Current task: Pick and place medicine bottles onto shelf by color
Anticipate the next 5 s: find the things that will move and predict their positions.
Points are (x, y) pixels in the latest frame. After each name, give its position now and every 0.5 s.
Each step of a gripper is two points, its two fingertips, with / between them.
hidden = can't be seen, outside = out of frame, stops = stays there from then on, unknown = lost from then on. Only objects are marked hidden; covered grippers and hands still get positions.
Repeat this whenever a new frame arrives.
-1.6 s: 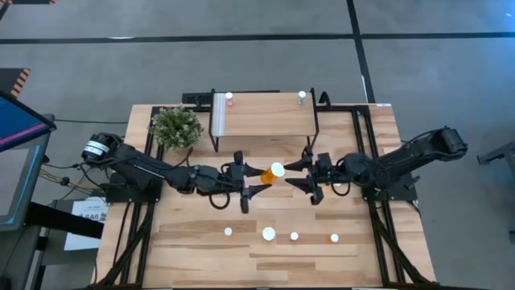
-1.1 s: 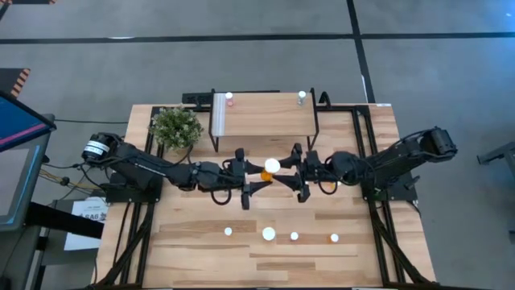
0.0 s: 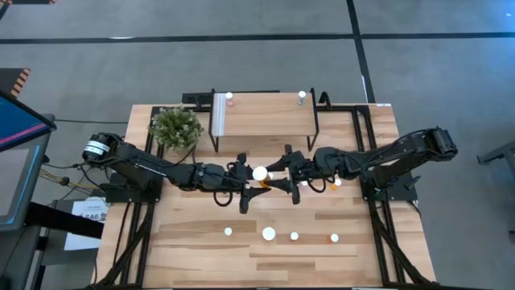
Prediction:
large orange medicine bottle: (262, 177) (262, 180) (262, 182) (262, 181) (262, 180) (262, 178) (262, 175) (270, 160) (284, 138) (298, 115) (299, 114)
robot's left gripper: (270, 179)/(271, 188) (269, 181)/(270, 190) (268, 183)/(269, 192) (268, 183)/(269, 192) (268, 182)/(269, 191) (268, 181)/(269, 191) (268, 178)/(269, 188) (259, 167)/(263, 180) (253, 165)/(257, 181) stops
robot's right gripper: (264, 182)/(263, 170) (266, 186)/(264, 176) (267, 188)/(264, 172) (266, 184)/(264, 167) (258, 190)/(255, 172) (259, 186)/(256, 172) (259, 182)/(257, 172) (259, 174)/(258, 164) (272, 151)/(272, 141) (292, 118)/(298, 110) (293, 115)/(299, 108)

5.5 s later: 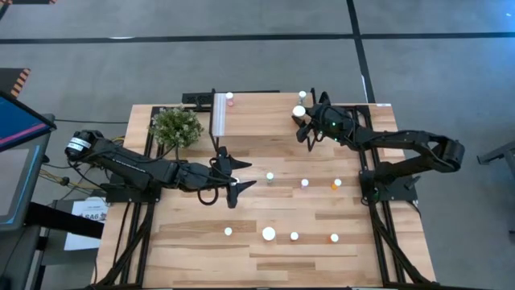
robot's left gripper: (252, 166)/(256, 181) (252, 166)/(256, 181) (251, 166)/(256, 181) (251, 166)/(255, 182) (245, 170)/(250, 184) (231, 178)/(236, 190) (232, 176)/(237, 188) (233, 175)/(238, 186) (236, 176)/(241, 187) (238, 179)/(241, 185) (245, 171)/(247, 176)
robot's right gripper: (292, 117)/(300, 109) (292, 117)/(300, 109) (291, 117)/(300, 109) (294, 114)/(303, 104) (300, 127)/(306, 114) (310, 190)/(306, 172) (306, 193)/(302, 176) stops

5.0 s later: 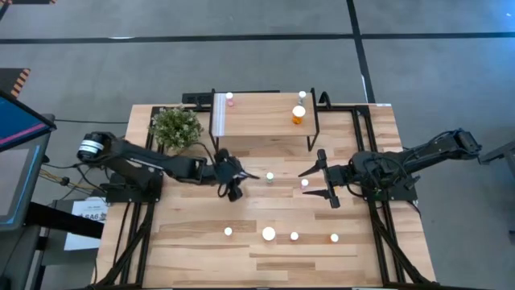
small teal medicine bottle: (241, 175) (234, 131) (229, 114) stops
robot's left gripper: (245, 171)/(247, 176) (231, 121)/(234, 125) (227, 109)/(231, 113) (227, 108)/(231, 113) (224, 105)/(230, 112) (220, 123)/(224, 131) (225, 191)/(225, 202) (232, 212)/(233, 226) (228, 223)/(227, 240) (230, 225)/(230, 240) (231, 228)/(230, 238)

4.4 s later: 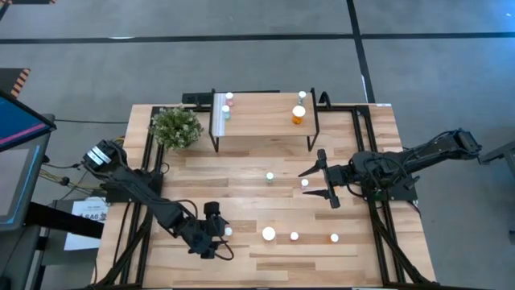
small orange medicine bottle: (229, 232) (229, 231) (230, 229) (226, 176) (223, 135) (227, 125) stops
robot's left gripper: (229, 224)/(228, 240) (231, 227)/(230, 239) (232, 228)/(231, 233) (229, 173)/(231, 178) (221, 127)/(224, 132) (227, 121)/(229, 126) (226, 119)/(229, 124) (225, 117)/(230, 125) (217, 109)/(223, 117) (223, 123)/(226, 134) (246, 159)/(247, 172)

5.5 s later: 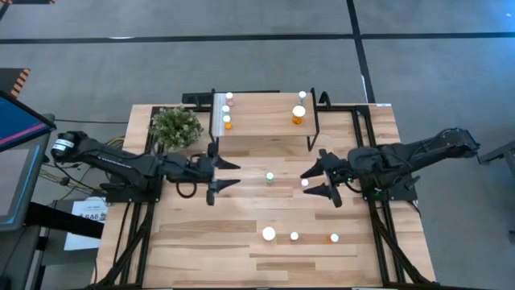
small pink medicine bottle: (304, 184) (304, 184) (304, 184) (304, 184) hidden hidden hidden (281, 124) (284, 88) (274, 87) hidden
robot's left gripper: (241, 169)/(241, 180) (236, 159)/(237, 170) (221, 157)/(222, 168) (220, 161)/(220, 172) (220, 161)/(220, 173) (220, 161)/(220, 173) (220, 162)/(220, 173) (220, 166)/(219, 177) stops
robot's right gripper: (304, 192)/(301, 177) (326, 190)/(333, 178) (314, 195)/(317, 181) (304, 189)/(307, 176) (301, 188)/(304, 177) (303, 186)/(305, 180) (295, 179)/(296, 173) (278, 121)/(280, 113) (284, 90)/(287, 83) (274, 93)/(276, 87) (277, 102)/(279, 97)

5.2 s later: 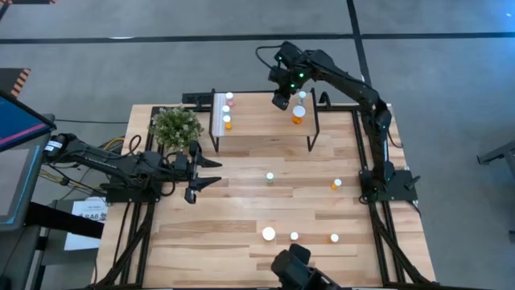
robot's left gripper: (222, 166)/(222, 178) (222, 166)/(222, 178) (222, 166)/(222, 178) (222, 166)/(222, 178) (222, 166)/(222, 178) (222, 165)/(222, 176) (222, 165)/(222, 176) (222, 164)/(223, 176) (222, 162)/(223, 174) (235, 168)/(235, 179) (258, 180)/(259, 190)
robot's right gripper: (274, 103)/(277, 98) (273, 105)/(276, 100) (272, 106)/(275, 101) (272, 106)/(275, 101) (276, 106)/(279, 100) (276, 107)/(279, 101) (278, 107)/(281, 99) (286, 99)/(289, 92) (290, 147)/(289, 137) (304, 196)/(301, 186) (311, 208)/(308, 196)

